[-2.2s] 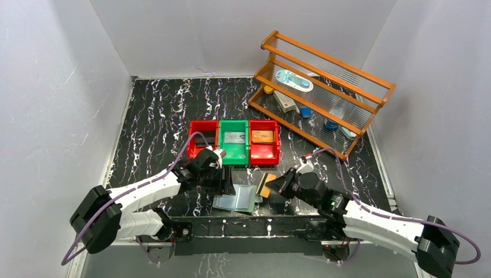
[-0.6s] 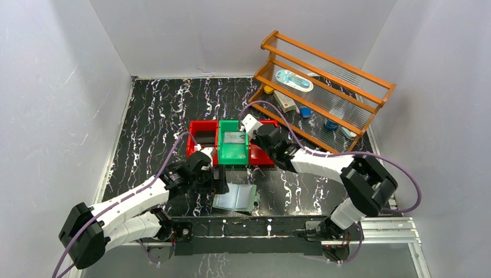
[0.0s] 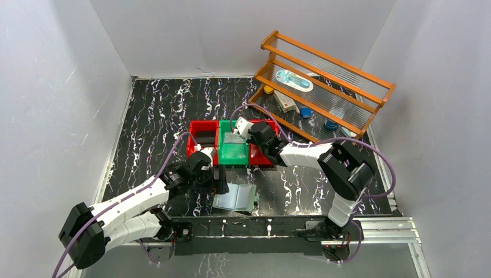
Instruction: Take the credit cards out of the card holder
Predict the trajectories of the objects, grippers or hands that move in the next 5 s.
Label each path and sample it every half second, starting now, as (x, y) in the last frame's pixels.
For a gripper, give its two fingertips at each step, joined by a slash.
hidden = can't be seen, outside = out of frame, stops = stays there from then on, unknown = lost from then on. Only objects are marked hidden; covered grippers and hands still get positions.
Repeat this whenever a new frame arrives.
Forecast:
left gripper: (228, 193)/(221, 194) (228, 193)/(221, 194) (228, 193)/(221, 194) (228, 193)/(221, 194) (226, 191)/(220, 193) (213, 186)/(206, 190) (200, 184)/(194, 189) (197, 183)/(192, 188) (203, 183)/(197, 187) (223, 188)/(215, 192) (228, 194)/(220, 195)
right gripper: (252, 137)/(251, 142) (252, 137)/(251, 142) (254, 136)/(251, 140) (255, 131)/(254, 137) (249, 143)/(247, 150) (235, 171)/(235, 177) (217, 183)/(219, 190) (212, 185)/(215, 192) (212, 184)/(216, 191) (230, 189)/(233, 193) (230, 188)/(234, 193)

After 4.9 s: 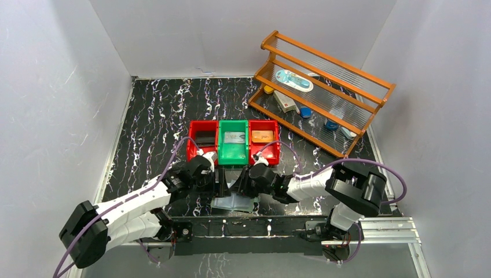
left gripper: (230, 195)/(222, 196) (212, 185)/(205, 189) (206, 184)/(199, 189) (200, 183)/(194, 188) (208, 183)/(201, 187) (214, 184)/(207, 189) (220, 185)/(212, 190) (226, 185)/(218, 191) (227, 185)/(218, 191) (229, 186)/(220, 192) (235, 192)/(225, 195)
right gripper: (231, 188)/(236, 193) (217, 187)/(220, 192) (212, 185)/(216, 191) (208, 184)/(213, 191) (217, 187)/(223, 191) (220, 187)/(227, 191) (222, 186)/(229, 191) (225, 185)/(231, 190) (226, 185)/(232, 190) (229, 186)/(235, 191) (236, 190)/(244, 193)

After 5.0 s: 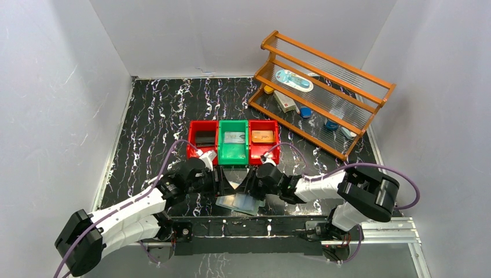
left gripper: (235, 192)/(226, 195) (241, 199)/(230, 200) (247, 205)/(233, 203) (251, 206)/(236, 203) (225, 190)/(217, 191) (213, 180)/(206, 184) (205, 173)/(199, 178) stops
right gripper: (236, 190)/(244, 194) (238, 187)/(247, 193) (242, 185)/(251, 192) (251, 182)/(257, 189) (243, 180)/(250, 186) (229, 180)/(235, 187) (217, 180)/(222, 188) (214, 180)/(219, 188) (212, 180)/(218, 188) (210, 180)/(216, 187) (221, 182)/(225, 191)

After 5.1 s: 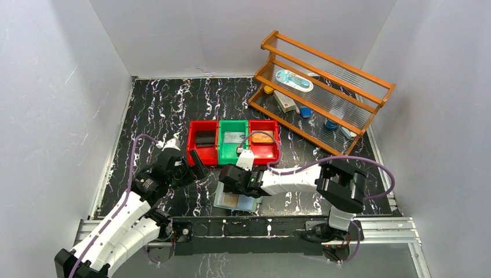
left gripper: (208, 173)/(200, 179) (223, 186)/(213, 190) (217, 182)/(207, 188) (203, 180)/(195, 186) (199, 179)/(192, 185) (200, 179)/(193, 185) (213, 179)/(204, 186) (213, 179)/(204, 185) (203, 179)/(195, 184) (197, 178)/(190, 183) (204, 175)/(196, 183)
right gripper: (222, 183)/(226, 191) (227, 185)/(232, 191) (222, 186)/(229, 191) (216, 188)/(222, 193) (213, 190)/(219, 194) (216, 190)/(222, 194) (219, 187)/(227, 191) (218, 189)/(226, 193) (214, 193)/(222, 197) (213, 195)/(220, 200) (214, 191)/(222, 194)

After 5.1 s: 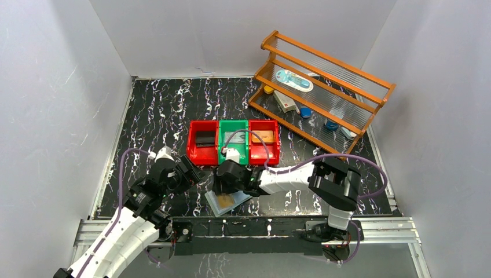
pale green card holder: (228, 198) (227, 198) (227, 198) (240, 195) (247, 193) (247, 193) (243, 192) stops
orange credit card: (223, 198) (224, 197) (223, 197) (236, 192) (242, 188) (242, 188) (238, 188) stops
left gripper: (205, 175)/(196, 183) (213, 177)/(202, 185) (214, 177)/(203, 184) (216, 177)/(205, 184) (218, 177)/(207, 184) (227, 177)/(214, 180) (242, 182)/(227, 182) (245, 187)/(232, 185) (242, 180)/(231, 180) (240, 180)/(230, 180) (239, 183)/(229, 183)
right gripper: (214, 190)/(222, 194) (217, 186)/(228, 190) (216, 185)/(229, 189) (236, 185)/(245, 190) (252, 189)/(258, 194) (256, 190)/(263, 195) (253, 192)/(260, 199) (252, 192)/(259, 198) (252, 187)/(259, 193) (243, 189)/(251, 195) (239, 190)/(247, 195)

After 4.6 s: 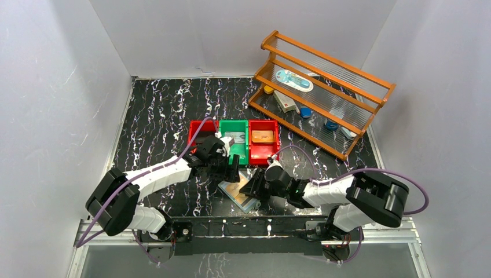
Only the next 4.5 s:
orange credit card: (237, 187) (237, 187) (238, 188) (242, 190) (243, 191) (243, 192) (243, 192) (244, 192) (246, 192) (250, 191)
right gripper: (239, 190)/(248, 196) (239, 190)/(246, 194) (241, 190)/(246, 194) (245, 192)/(248, 196) (246, 193)/(249, 196) (246, 192)/(249, 196) (245, 191)/(249, 195) (245, 191)/(249, 195) (246, 192)/(249, 195) (250, 192)/(253, 195)

